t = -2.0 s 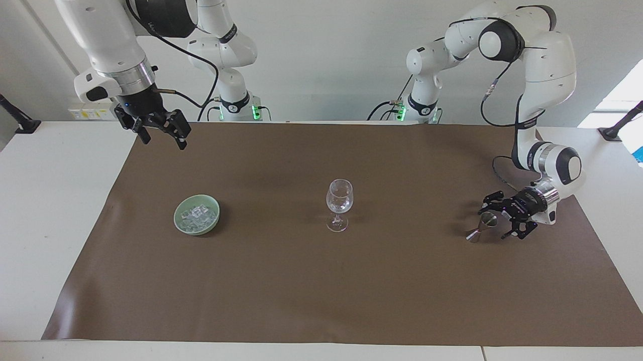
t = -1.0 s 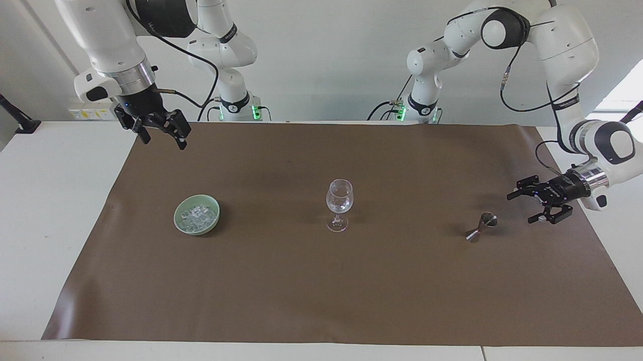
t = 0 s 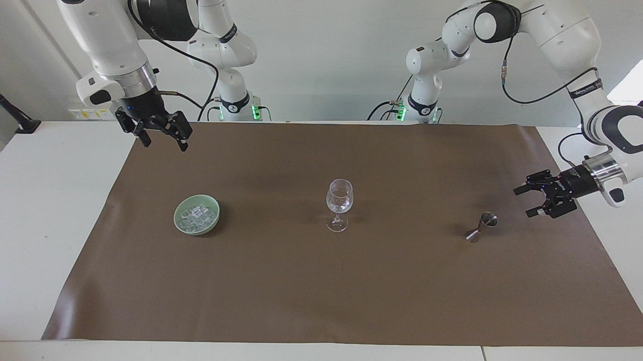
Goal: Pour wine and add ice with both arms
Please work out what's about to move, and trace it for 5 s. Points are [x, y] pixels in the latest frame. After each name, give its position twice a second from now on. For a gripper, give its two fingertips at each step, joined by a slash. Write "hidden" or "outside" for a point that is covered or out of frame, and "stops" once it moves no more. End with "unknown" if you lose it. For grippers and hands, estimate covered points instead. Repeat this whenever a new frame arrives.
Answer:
clear ice cube: [197, 212] [197, 212] [197, 212] [197, 212] [197, 212] [196, 212] [195, 212] [190, 205] [183, 192] [177, 163] [180, 154]
robot's left gripper: [518, 207]/[517, 191] [515, 194]/[531, 187] [534, 181]/[560, 182] [549, 158]/[579, 159] [544, 137]/[576, 138] [532, 123]/[565, 124] [517, 120]/[550, 122] [501, 118]/[534, 119] stops
robot's right gripper: [169, 170]/[201, 171] [176, 188]/[207, 185] [178, 210]/[207, 208] [181, 212]/[209, 210] [187, 215]/[206, 214] [191, 216]/[202, 215] [192, 216]/[201, 215] [184, 207]/[194, 206] [177, 189]/[187, 189] [173, 165]/[184, 164] [176, 158]/[187, 157]

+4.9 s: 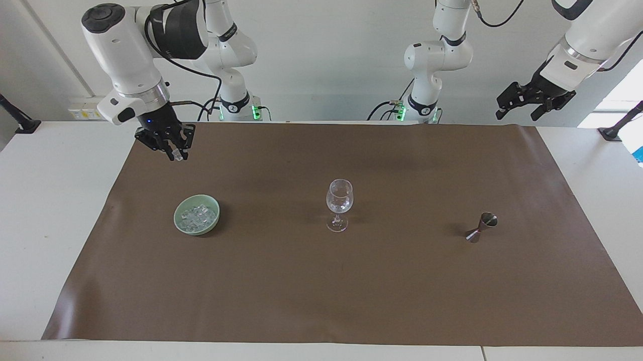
clear ice cube: [177, 154] [196, 154] [232, 149] [278, 152] [320, 162] [337, 177] [344, 181] [342, 185] [341, 197] stops
robot's right gripper: [174, 158]/[185, 157] [189, 157]/[200, 157] [227, 152]/[238, 152] [272, 154]/[283, 154] [319, 168]/[329, 167] [334, 182]/[345, 180] [341, 185]/[351, 183] [337, 187]/[348, 185] [333, 188]/[352, 184] [319, 186]/[351, 181] [271, 173]/[306, 173]

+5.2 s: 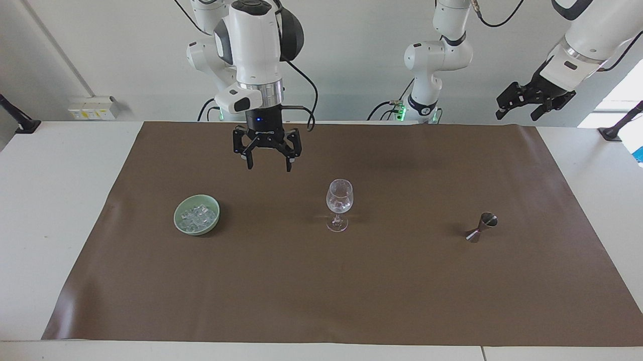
robot's right gripper: [252, 167]/[288, 170] [215, 148]/[251, 153] [182, 136]/[218, 140] [158, 131]/[193, 136] [149, 126]/[183, 132] [133, 121]/[169, 125] stops

